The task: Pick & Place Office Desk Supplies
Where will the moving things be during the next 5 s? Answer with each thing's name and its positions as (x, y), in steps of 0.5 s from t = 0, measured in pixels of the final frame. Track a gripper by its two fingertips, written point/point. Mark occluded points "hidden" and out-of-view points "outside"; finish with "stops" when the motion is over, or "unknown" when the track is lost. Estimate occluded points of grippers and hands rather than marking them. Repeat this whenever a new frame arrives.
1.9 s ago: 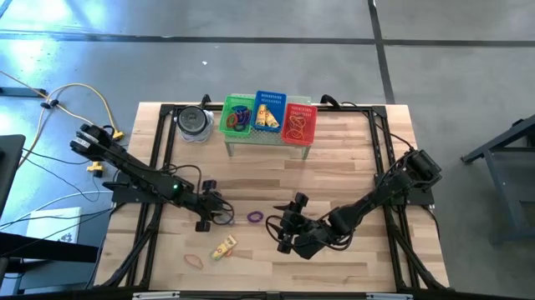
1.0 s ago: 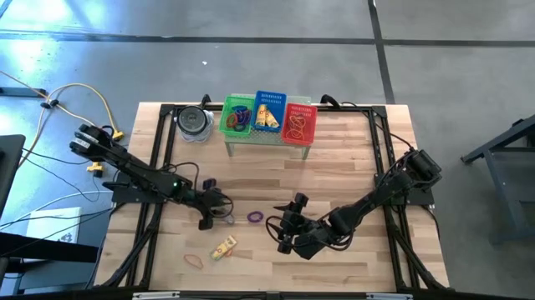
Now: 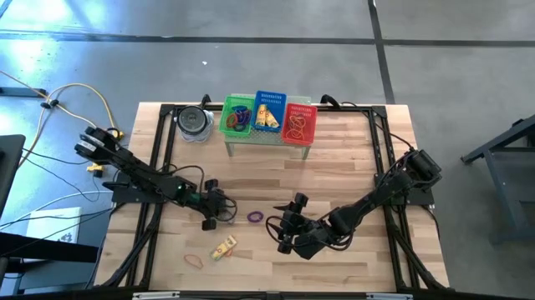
light blue rubber band: (226, 217) (226, 217) (229, 217) (239, 219) (246, 221) (247, 222) (247, 223) (247, 223) (248, 223) (255, 219) (292, 178)
robot's left gripper: (221, 208)/(220, 211) (222, 208)/(222, 208) (230, 215)/(230, 215) (237, 214)/(237, 214) (243, 214)/(243, 214) (244, 214)/(244, 214) (244, 215)/(244, 216) (244, 217)/(244, 217) (245, 215)/(245, 222) (245, 216)/(245, 229) (245, 216)/(245, 229)
robot's right gripper: (268, 222)/(273, 208) (268, 222)/(273, 208) (268, 222)/(273, 208) (265, 225)/(270, 211) (258, 223)/(263, 210) (247, 229)/(251, 216) (244, 229)/(247, 218) (246, 224)/(246, 224) (246, 225)/(246, 225) (255, 221)/(255, 221) (288, 186)/(288, 186)

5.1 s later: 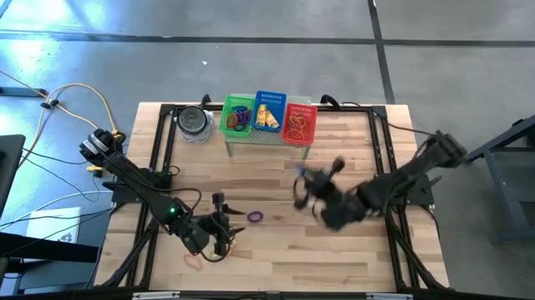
light blue rubber band: (299, 170) (296, 144) (295, 123) (297, 128) stops
purple hair tie: (255, 217) (255, 217) (255, 217) (255, 217) (255, 217) (255, 217) (255, 216) (255, 214) (255, 212) (253, 215) (239, 214)
robot's left gripper: (245, 215)/(246, 228) (245, 218)/(245, 231) (245, 221)/(244, 235) (248, 227)/(247, 240) (247, 225)/(245, 238) (250, 207)/(249, 219) (254, 208)/(254, 219) (249, 205)/(250, 215) (242, 205)/(243, 214) (242, 211)/(242, 212) (239, 207)/(239, 208)
robot's right gripper: (296, 167)/(296, 167) (298, 121)/(298, 121) (299, 118)/(302, 117) (292, 113)/(304, 106) (293, 137)/(305, 128) (284, 191)/(294, 181) (281, 191)/(292, 180) (278, 192)/(287, 182) (276, 197)/(284, 186) (269, 217)/(274, 203) (262, 243)/(262, 229)

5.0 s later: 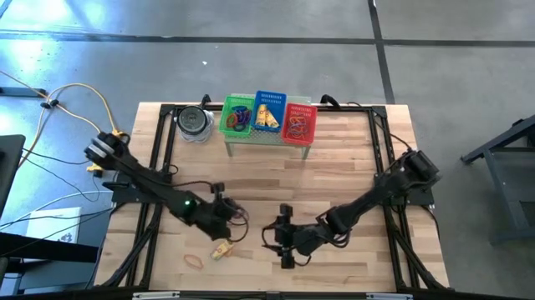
purple hair tie: (239, 214) (231, 216) (232, 209) (228, 195) (221, 151) (238, 111) stops
robot's left gripper: (239, 207)/(239, 208) (233, 210)/(233, 210) (234, 203)/(234, 203) (231, 196)/(231, 197) (220, 142)/(220, 143) (235, 107)/(235, 107) (236, 97)/(237, 98) (234, 100)/(238, 103) (236, 106)/(240, 110) (233, 138)/(235, 144) (225, 186)/(223, 192)
robot's right gripper: (262, 243)/(262, 229) (256, 236)/(257, 223) (256, 241)/(256, 227) (255, 241)/(255, 227) (253, 240)/(253, 226) (250, 236)/(251, 222) (249, 247)/(248, 233) stops

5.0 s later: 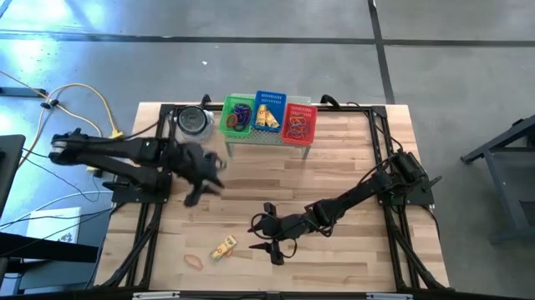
robot's left gripper: (225, 186)/(223, 192) (205, 233)/(200, 240) (214, 237)/(207, 251) (212, 241)/(208, 259) (213, 247)/(213, 264) (211, 251)/(212, 268) (213, 252)/(214, 269) (217, 249)/(220, 265) (218, 248)/(222, 264) (218, 246)/(222, 261) (218, 248)/(220, 257)
robot's right gripper: (249, 247)/(248, 233) (250, 247)/(248, 233) (249, 246)/(248, 232) (248, 247)/(247, 233) (251, 252)/(251, 238) (255, 261)/(255, 246) stops

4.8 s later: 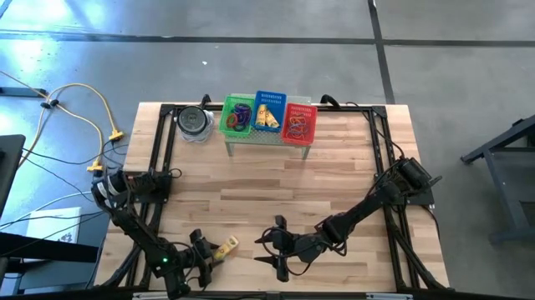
yellow glue tube: (225, 247) (227, 248) (227, 252) (235, 252) (241, 211) (247, 171) (256, 140) (265, 115) (273, 105) (271, 105) (274, 115)
robot's left gripper: (218, 247)/(221, 260) (218, 250)/(220, 258) (220, 251)/(222, 260) (229, 251)/(229, 260) (232, 215)/(234, 225) (240, 167)/(244, 174) (251, 142)/(256, 148) (260, 119)/(265, 123) (269, 110)/(273, 114) (265, 109)/(271, 113) (264, 107)/(272, 113)
robot's right gripper: (254, 258)/(255, 244) (255, 260)/(255, 245) (255, 266)/(255, 252) (255, 271)/(254, 257) (266, 289)/(264, 274) (261, 278)/(260, 263) (264, 275)/(263, 260) (265, 269)/(266, 255) stops

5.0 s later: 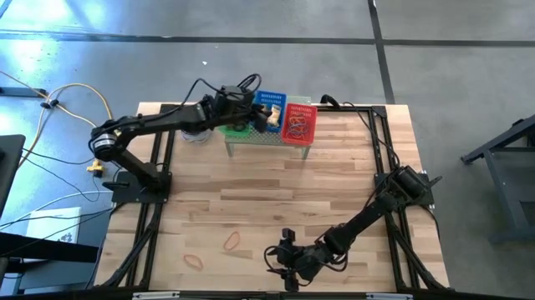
orange rubber band: (232, 241) (232, 241) (232, 241) (232, 241) (232, 241) (232, 241) (232, 241) (232, 241) (232, 238) (234, 235) (242, 234)
robot's left gripper: (264, 107)/(272, 113) (256, 141)/(257, 152) (221, 206)/(217, 219) (227, 220)/(226, 233) (226, 227)/(226, 240) (230, 227)/(230, 240) (229, 227)/(230, 239) (223, 222)/(225, 229) (225, 224)/(225, 224) (234, 220)/(234, 220) (245, 227)/(245, 227)

